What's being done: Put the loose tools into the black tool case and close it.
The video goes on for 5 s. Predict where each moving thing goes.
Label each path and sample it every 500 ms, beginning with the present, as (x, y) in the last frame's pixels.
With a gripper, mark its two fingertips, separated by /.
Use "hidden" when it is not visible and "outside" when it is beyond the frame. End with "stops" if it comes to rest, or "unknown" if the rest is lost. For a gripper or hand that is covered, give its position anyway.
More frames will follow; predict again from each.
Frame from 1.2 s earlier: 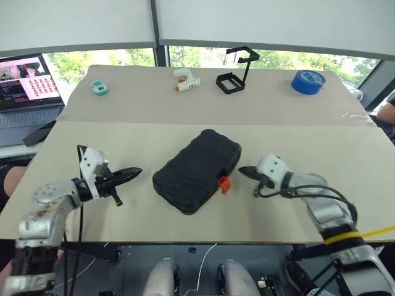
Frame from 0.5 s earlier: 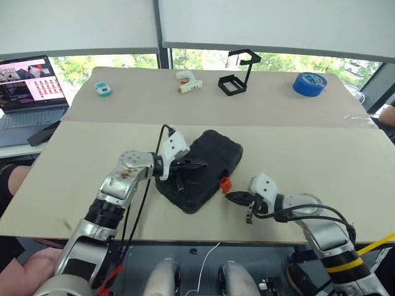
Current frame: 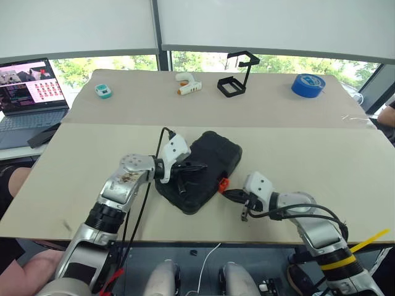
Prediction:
right gripper: (222, 192)/(222, 194) (221, 187)/(221, 189) (227, 183)/(221, 190) (227, 181)/(218, 194) (220, 187)/(216, 193) (222, 185)/(217, 191) (225, 181)/(218, 190) (223, 182)/(216, 190) (227, 181)/(221, 189) stops

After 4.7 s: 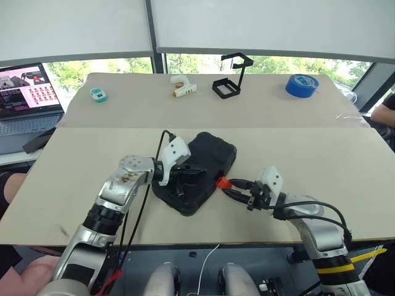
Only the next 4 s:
left gripper: (206, 170)/(206, 172) (207, 171)/(207, 173) (207, 173)/(207, 175) (207, 174)/(207, 176) (207, 174)/(207, 176) (206, 174)/(206, 176) (205, 173)/(205, 175) (187, 172)/(190, 178) (121, 175)/(137, 196)
right gripper: (228, 181)/(222, 189) (228, 180)/(222, 188) (225, 176)/(217, 189) (234, 180)/(229, 188) (224, 185)/(223, 188) (218, 185)/(218, 187) (216, 184)/(216, 186) (224, 182)/(222, 189) (265, 174)/(257, 200)

